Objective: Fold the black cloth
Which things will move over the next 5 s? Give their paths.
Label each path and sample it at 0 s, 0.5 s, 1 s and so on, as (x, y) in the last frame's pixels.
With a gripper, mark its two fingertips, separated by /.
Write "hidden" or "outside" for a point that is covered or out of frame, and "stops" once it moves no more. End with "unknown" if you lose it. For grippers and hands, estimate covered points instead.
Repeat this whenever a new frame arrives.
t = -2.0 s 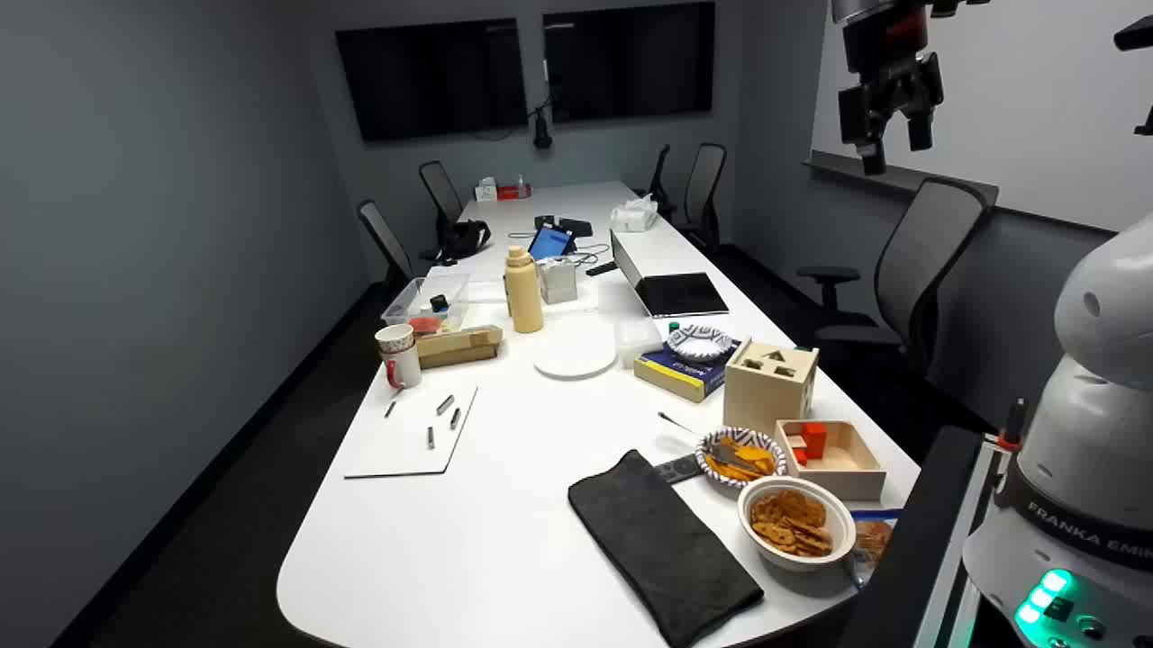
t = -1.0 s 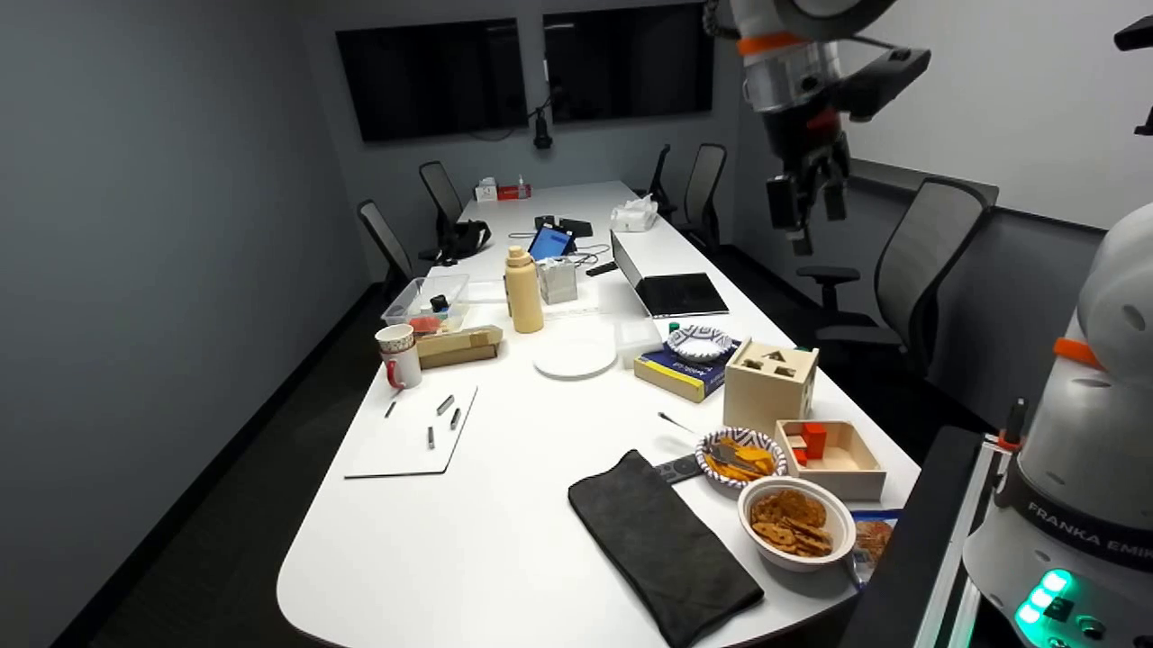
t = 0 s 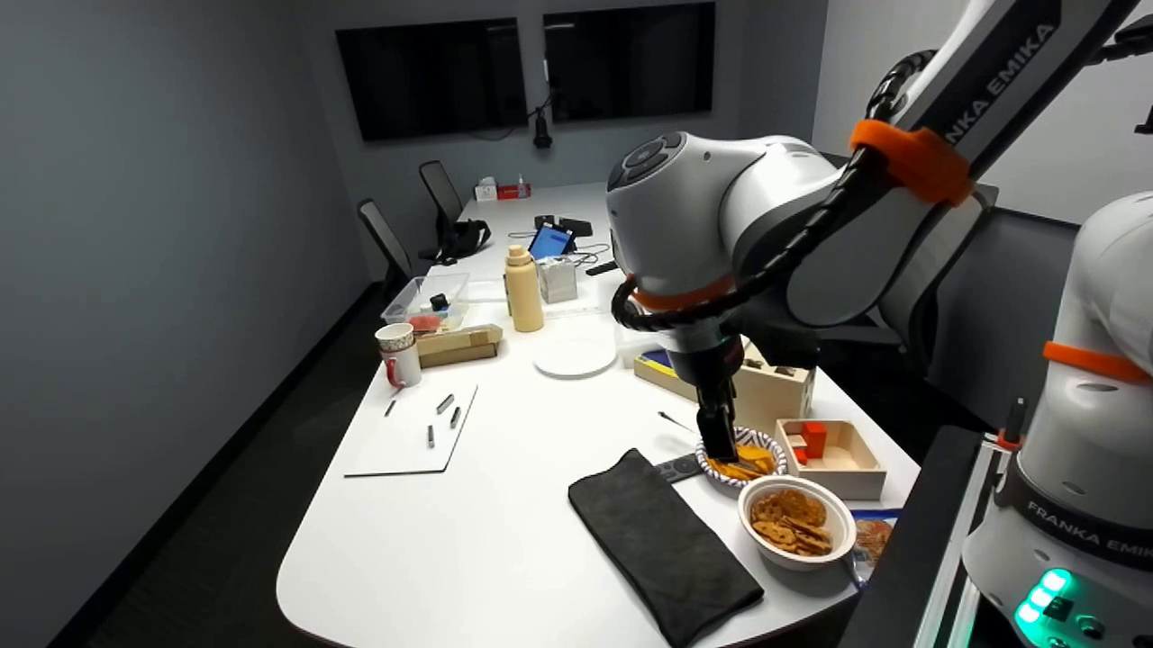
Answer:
black cloth: (661, 545) (661, 545) (661, 545) (661, 545) (661, 545) (663, 548) (665, 551) (669, 558) (671, 567) (667, 569) (660, 565)
gripper: (725, 397)/(729, 456) (725, 394)/(727, 452) (705, 430)/(714, 492) (692, 511)/(711, 584) (716, 533)/(747, 605) (714, 547)/(749, 613) (707, 576)/(739, 639) (720, 614)/(733, 639) (711, 624)/(711, 625) (706, 636)/(706, 636) (687, 613)/(688, 614)

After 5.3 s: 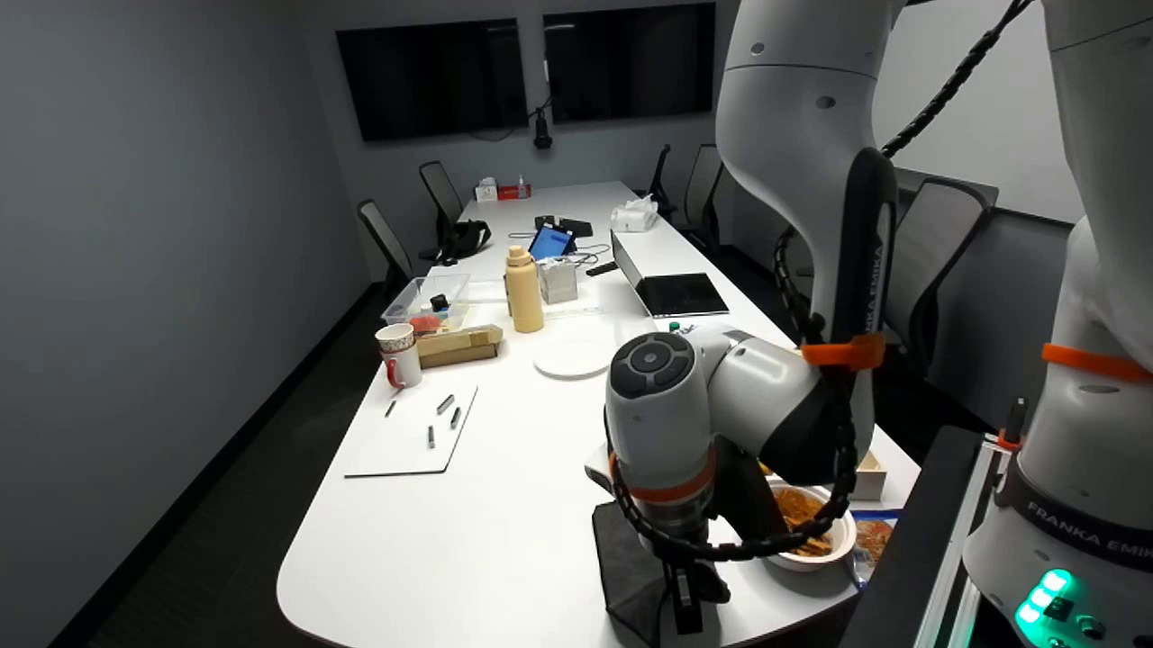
black cloth: (656, 563) (657, 547) (661, 537) (660, 533) (657, 533) (656, 535) (655, 536) (653, 536) (652, 536) (651, 535) (642, 530)
gripper: (679, 592)/(679, 592) (680, 548)/(680, 549) (684, 512)/(684, 512) (678, 503)/(678, 504) (670, 495)/(670, 496) (656, 493)/(656, 493) (661, 500)/(662, 501) (651, 485)/(663, 510) (633, 479)/(653, 521) (626, 477)/(642, 520) (620, 474)/(630, 517)

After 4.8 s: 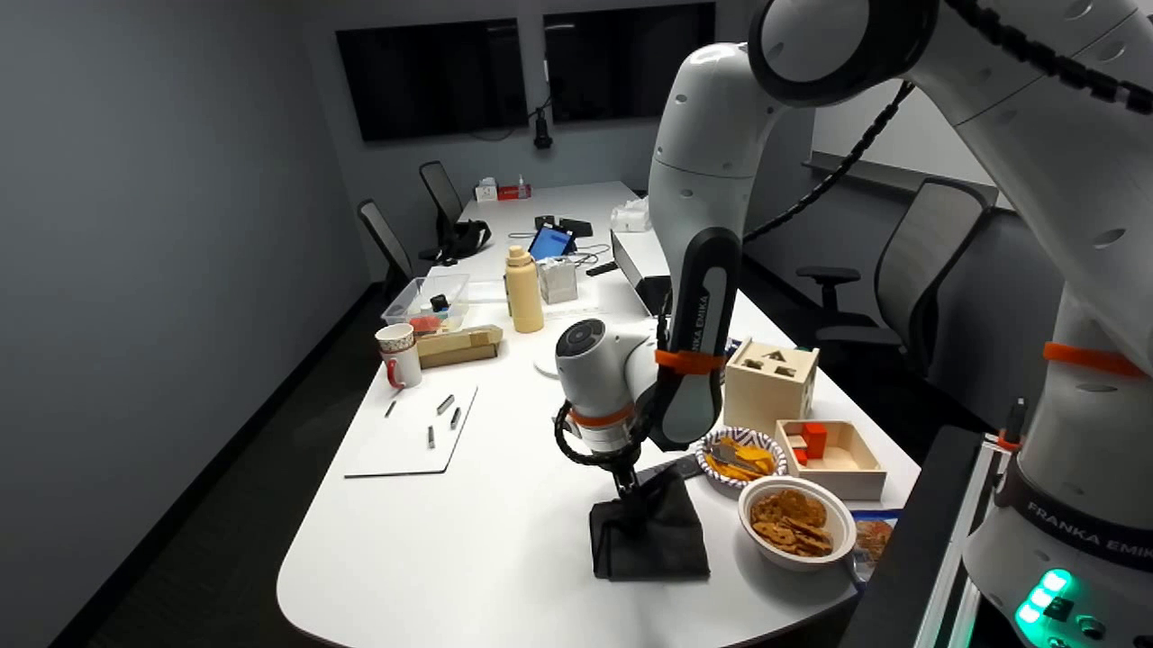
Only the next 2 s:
black cloth: (650, 533) (635, 527) stops
gripper: (624, 476)/(637, 519) (612, 470)/(618, 512) (607, 461)/(608, 502) (605, 452)/(603, 491) (608, 433)/(603, 472)

